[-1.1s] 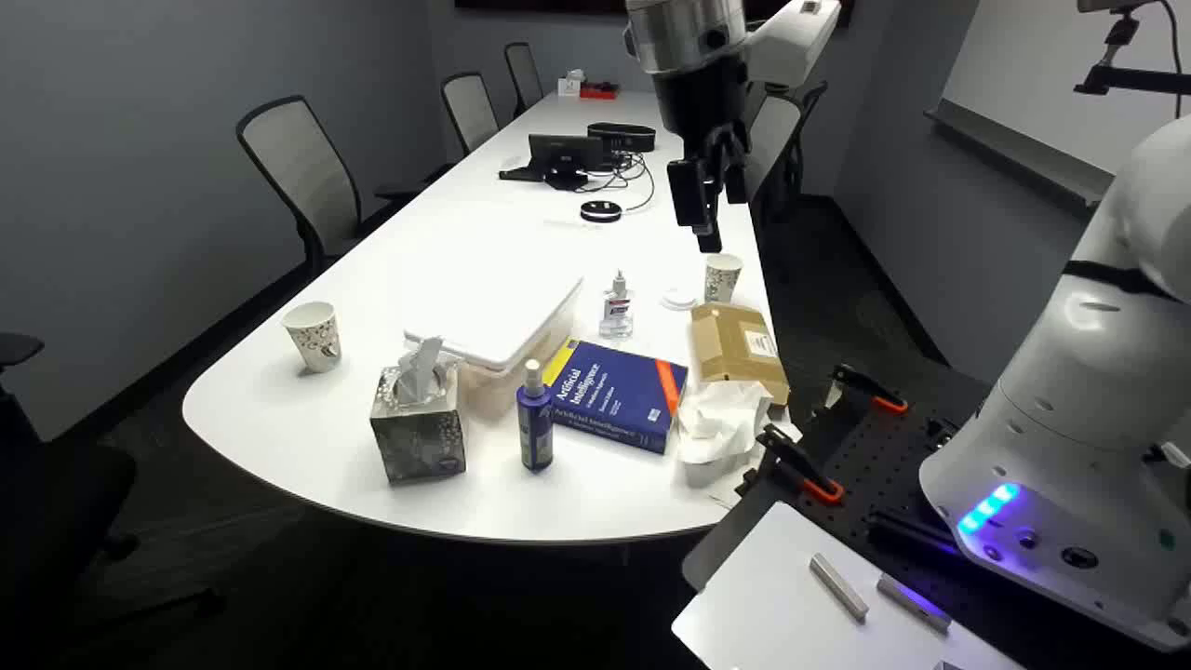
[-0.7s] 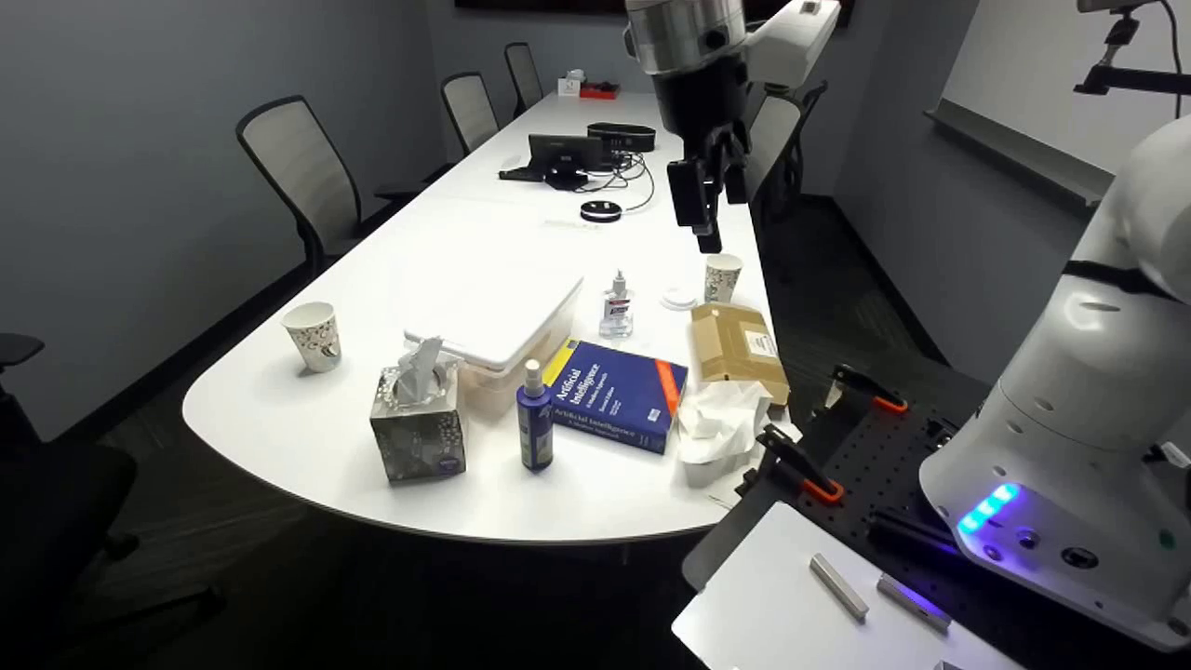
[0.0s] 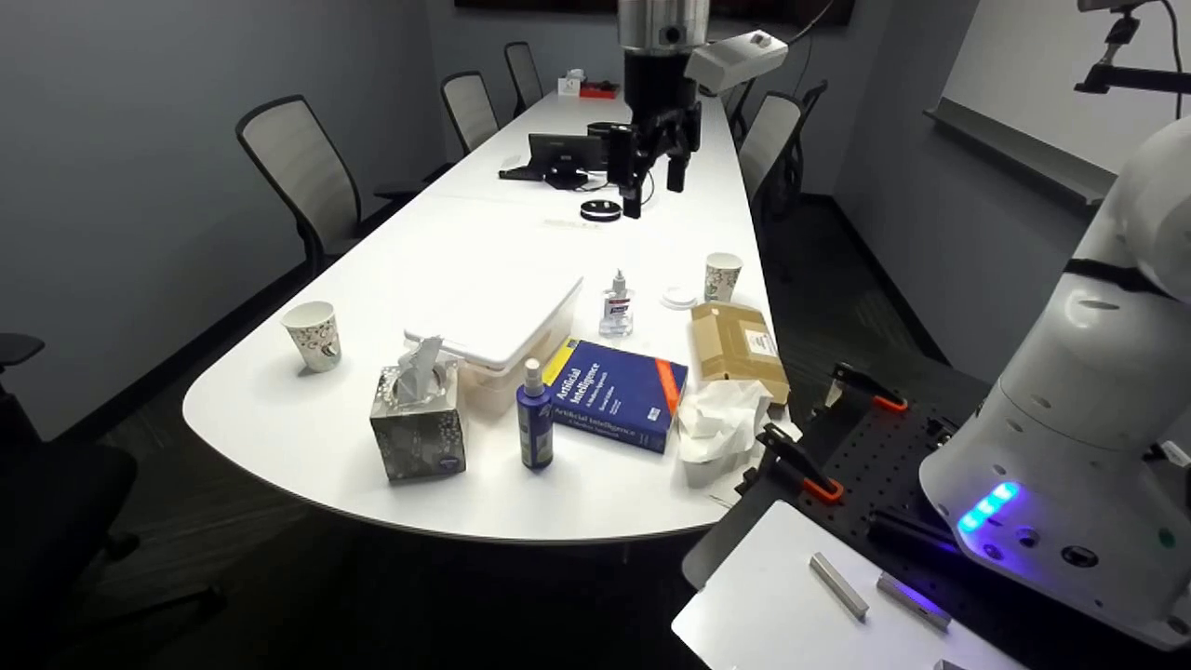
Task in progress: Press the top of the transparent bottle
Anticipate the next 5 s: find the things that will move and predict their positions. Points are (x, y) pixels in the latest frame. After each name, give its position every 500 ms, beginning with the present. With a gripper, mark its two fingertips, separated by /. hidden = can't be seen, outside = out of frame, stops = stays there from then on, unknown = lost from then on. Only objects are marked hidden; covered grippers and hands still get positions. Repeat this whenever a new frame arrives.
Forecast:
gripper: (672, 192)/(633, 216) (632, 178)/(585, 180) (635, 206)/(588, 202) (640, 235)/(595, 228) (636, 240)/(596, 233) (623, 252)/(607, 250) (620, 255)/(620, 255) (620, 261)/(620, 261) stops

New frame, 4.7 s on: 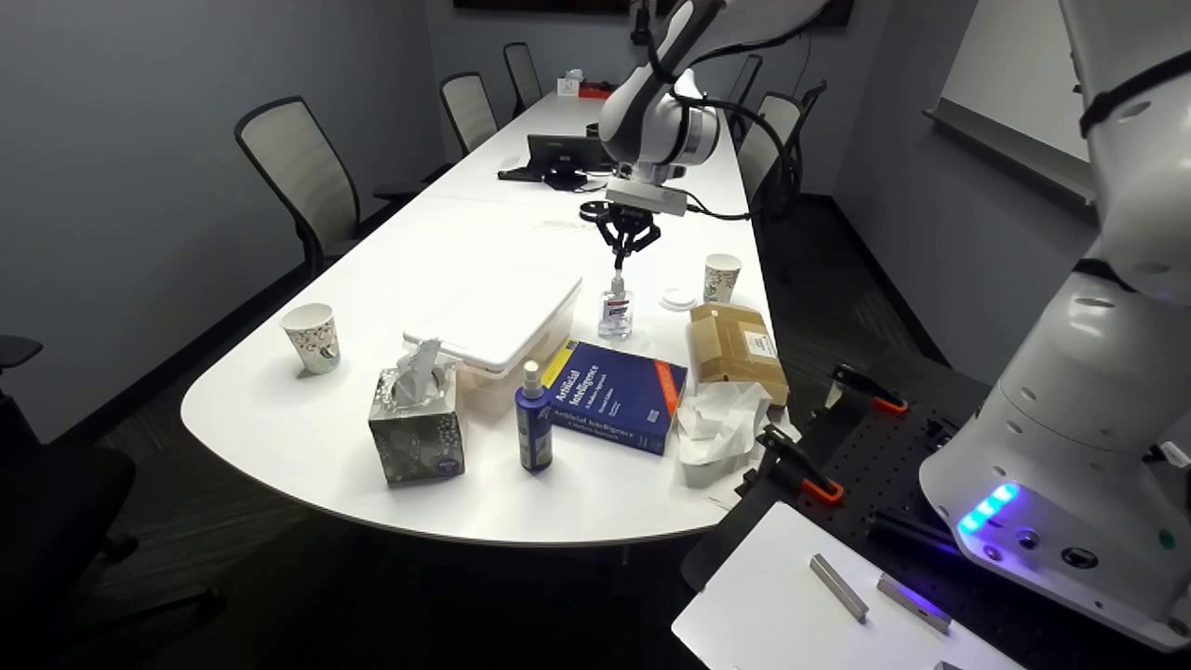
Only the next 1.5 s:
gripper: (620, 265)/(619, 265) (616, 264)/(616, 264) (613, 237)/(603, 235) (623, 200)/(587, 192)

